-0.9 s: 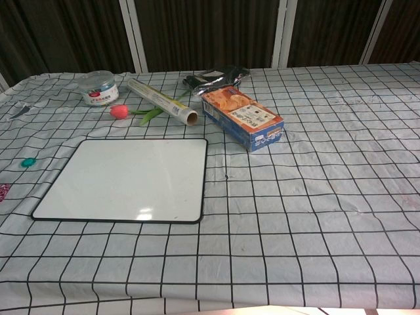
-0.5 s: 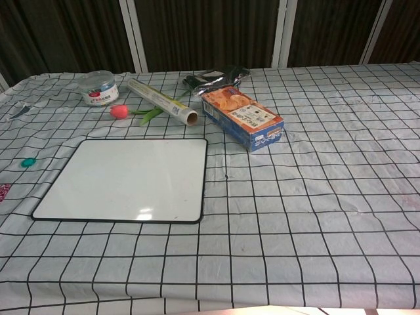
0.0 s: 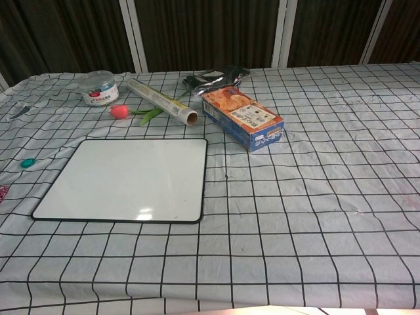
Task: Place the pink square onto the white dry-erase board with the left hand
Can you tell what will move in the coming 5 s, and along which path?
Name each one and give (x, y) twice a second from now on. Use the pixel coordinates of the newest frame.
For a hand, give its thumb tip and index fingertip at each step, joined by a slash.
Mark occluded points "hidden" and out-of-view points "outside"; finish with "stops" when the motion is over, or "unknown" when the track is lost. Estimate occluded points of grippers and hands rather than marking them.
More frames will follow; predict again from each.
pink patterned square: (1, 194) (1, 184) (57, 140) (90, 162) (103, 171) stops
round teal magnet: (28, 163) (28, 163) (28, 163) (28, 163) (28, 163) (28, 163) (28, 163) (26, 165) (20, 161) (41, 147) (72, 143)
left robot hand: outside outside (48, 151)/(59, 133) (83, 166)/(99, 136) (62, 155)/(75, 130) (20, 171)/(30, 154) (30, 170)/(37, 158) (30, 169)/(33, 161) (24, 167)/(28, 159) (45, 153)/(49, 144) (76, 149)/(80, 139)

